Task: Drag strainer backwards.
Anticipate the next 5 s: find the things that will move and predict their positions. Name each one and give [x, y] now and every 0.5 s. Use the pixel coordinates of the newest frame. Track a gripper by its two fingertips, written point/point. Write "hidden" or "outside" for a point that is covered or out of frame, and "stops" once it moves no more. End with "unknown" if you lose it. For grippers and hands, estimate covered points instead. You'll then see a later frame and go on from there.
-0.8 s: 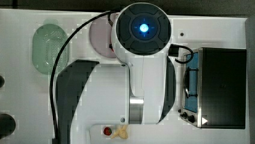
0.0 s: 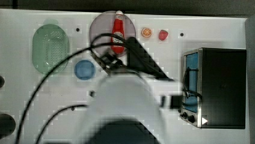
green oval strainer: [51, 49] [51, 49] [51, 49] [51, 49] [51, 50] [52, 53] [54, 60] [54, 67] [54, 74] [54, 83] [55, 92]
gripper: [134, 82]/[113, 58] [78, 74]/[61, 57] [60, 81]/[52, 63] [50, 68]/[49, 50] [59, 65]/[60, 49] [54, 72]/[56, 56] [50, 76]/[51, 61] [52, 86]/[53, 71] [53, 94]/[54, 78] [52, 104]/[53, 88] [49, 111]/[49, 94]

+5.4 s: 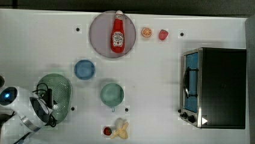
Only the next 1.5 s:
gripper: [51, 118]/[51, 101] [48, 122]/[47, 106] [42, 115]/[41, 98] [51, 97]/[45, 77]

